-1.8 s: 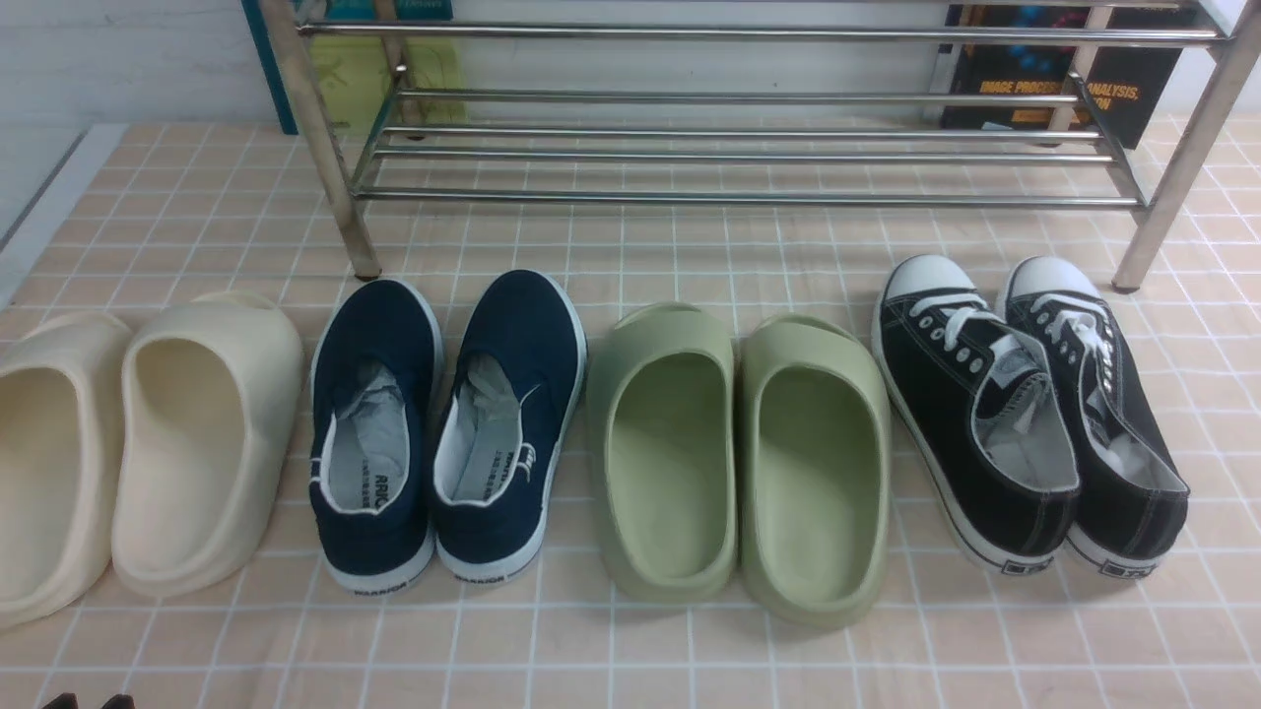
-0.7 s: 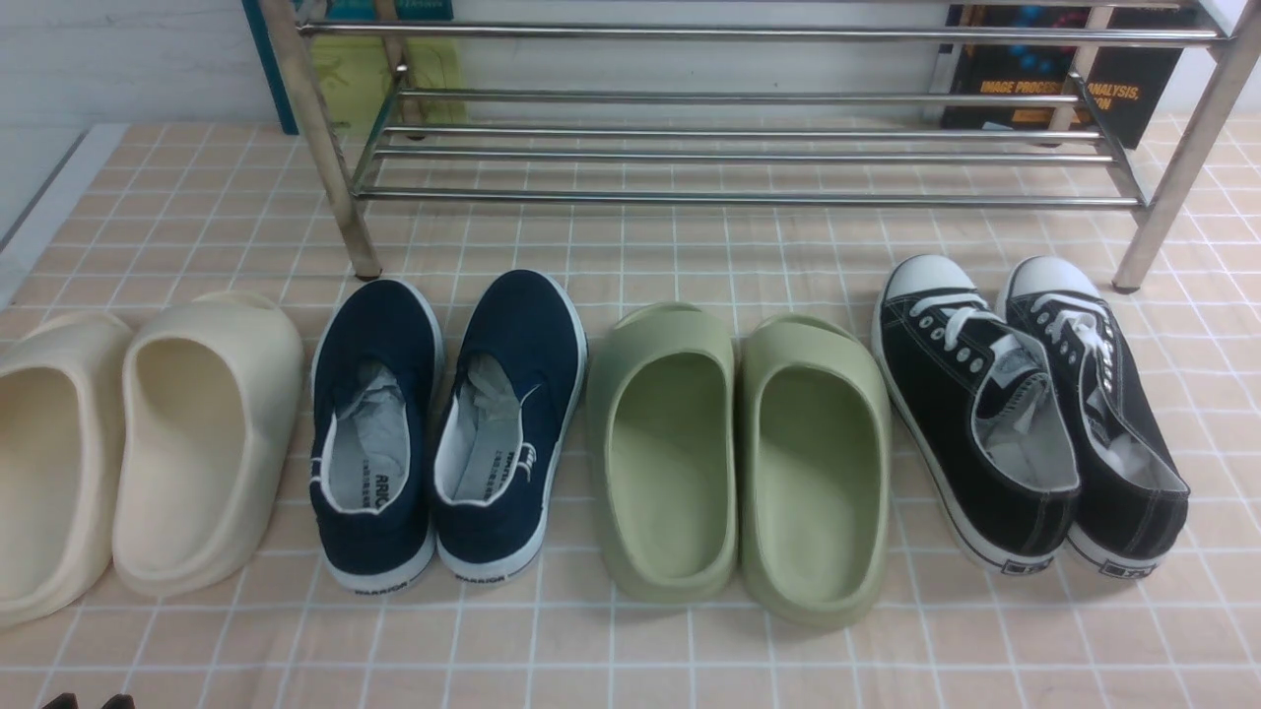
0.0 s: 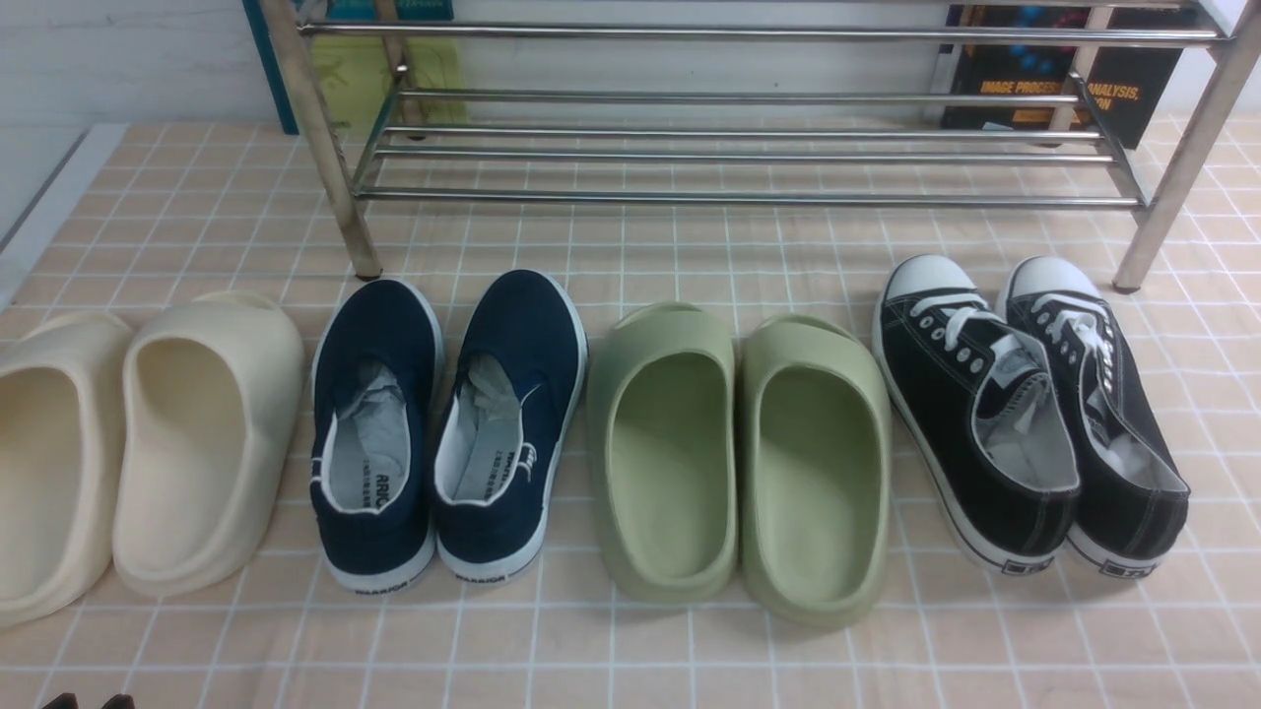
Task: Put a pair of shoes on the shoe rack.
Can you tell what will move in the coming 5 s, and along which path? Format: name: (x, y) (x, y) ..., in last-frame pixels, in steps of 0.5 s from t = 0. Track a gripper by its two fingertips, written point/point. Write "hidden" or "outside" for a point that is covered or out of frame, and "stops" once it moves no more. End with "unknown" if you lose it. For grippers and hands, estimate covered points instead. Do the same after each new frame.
black lace-up sneaker: (977, 414) (977, 414) (977, 414) (977, 414) (977, 414) (977, 414) (983, 409) (984, 363) (953, 193) (933, 156) (916, 125)
robot's right gripper: outside outside outside outside outside (966, 387)/(1017, 371) (935, 457)/(966, 451) (967, 379)/(969, 378) (918, 200)/(919, 199) (908, 145)/(910, 144) (887, 132)/(919, 125)

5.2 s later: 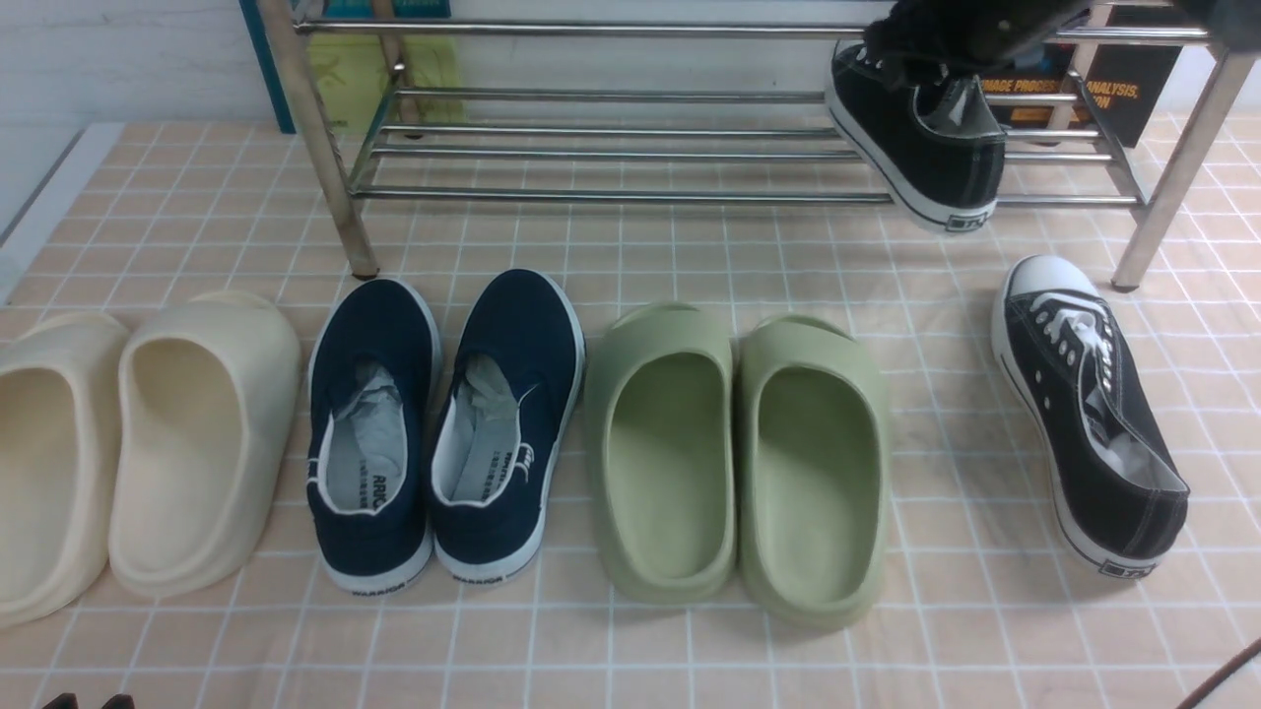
black lace-up sneaker: (1092, 416) (1092, 416) (1092, 416) (1092, 416) (1092, 416) (1106, 386) (1104, 283) (1046, 134) (1027, 134) stops
robot's right gripper: (887, 77)/(946, 67) (1040, 128)/(1043, 127) (963, 240)/(963, 240) (1090, 206)/(1096, 205) (1062, 446)/(1132, 442) (1059, 472)/(1062, 471) (1078, 287)/(1080, 286) (1011, 174)/(1013, 173) (984, 176)/(991, 173) (975, 105)/(1044, 86) outside

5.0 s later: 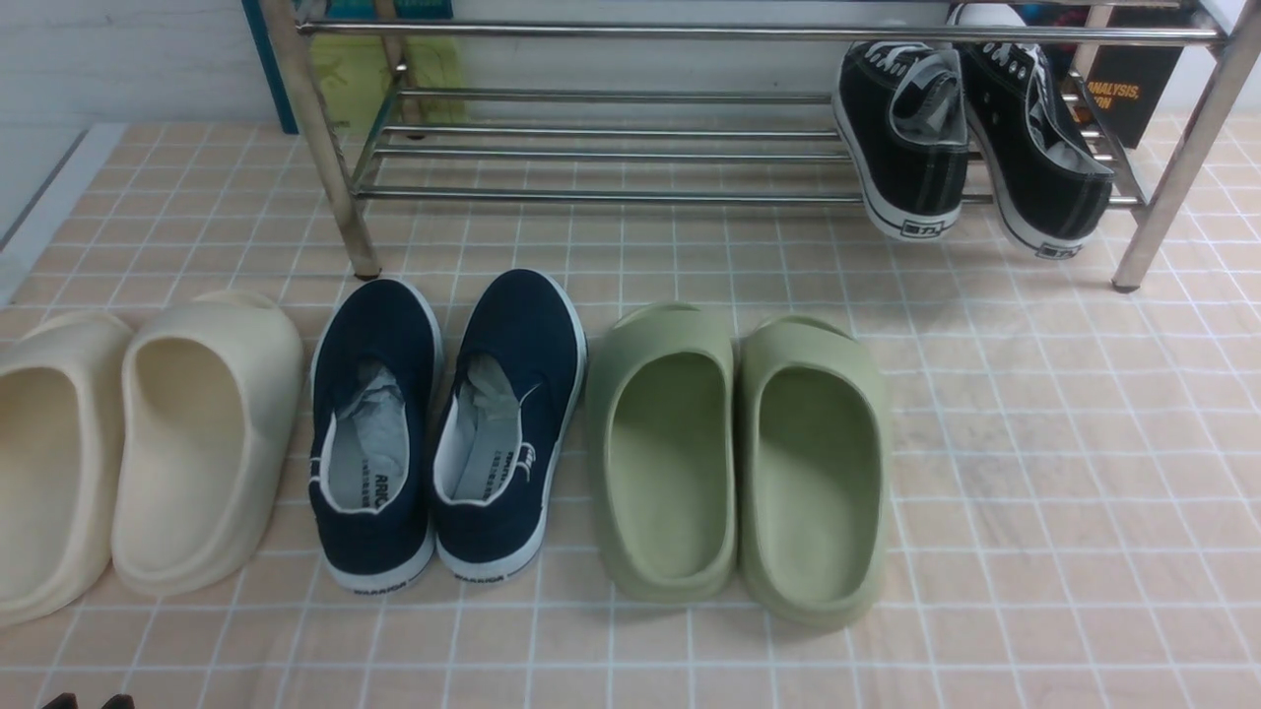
black lace-up sneaker: (1032, 134) (1032, 134) (1028, 131) (1009, 119) (1005, 126) (1005, 137) stops
robot's right gripper: outside (1163, 259)/(1163, 259) (1073, 261)/(1073, 261) (1044, 220)/(1045, 220) (1044, 223)/(1083, 221) (1016, 199)/(1052, 191) (1019, 245)/(1019, 244) (1101, 135)/(1118, 129) outside outside outside

